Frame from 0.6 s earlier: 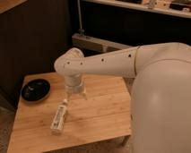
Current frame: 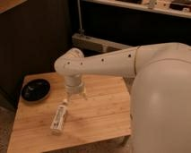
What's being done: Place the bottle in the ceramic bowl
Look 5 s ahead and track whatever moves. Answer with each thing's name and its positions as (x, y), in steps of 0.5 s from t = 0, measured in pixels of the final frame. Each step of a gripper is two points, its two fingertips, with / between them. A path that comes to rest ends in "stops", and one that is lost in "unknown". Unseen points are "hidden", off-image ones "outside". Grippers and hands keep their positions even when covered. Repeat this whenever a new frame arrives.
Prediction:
clear plastic bottle with white label: (59, 118) (59, 118) (59, 118) (59, 118) (59, 118) (59, 118) (59, 118) (59, 118) (59, 118) (56, 117) (56, 113)
robot's right gripper: (67, 100)/(86, 98) (67, 100)/(86, 98) (67, 100)/(86, 98) (67, 100)/(86, 98) (65, 101)/(83, 100) (61, 107)/(80, 108) (57, 111)/(75, 112) (50, 116)/(68, 115) (48, 118)/(66, 116) (52, 118)/(59, 117) (56, 114)/(58, 113)

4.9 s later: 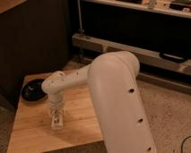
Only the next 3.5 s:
clear plastic bottle with white label: (57, 115) (54, 107) (51, 100) (47, 95) (41, 91) (47, 92) (44, 92) (30, 94)
robot's right gripper: (56, 115)/(57, 115) (57, 108)/(58, 107) (53, 98)/(55, 98) (45, 92)/(46, 92) (36, 90)/(45, 89) (35, 90)/(55, 90) (34, 92)/(54, 91) (36, 93)/(56, 92)

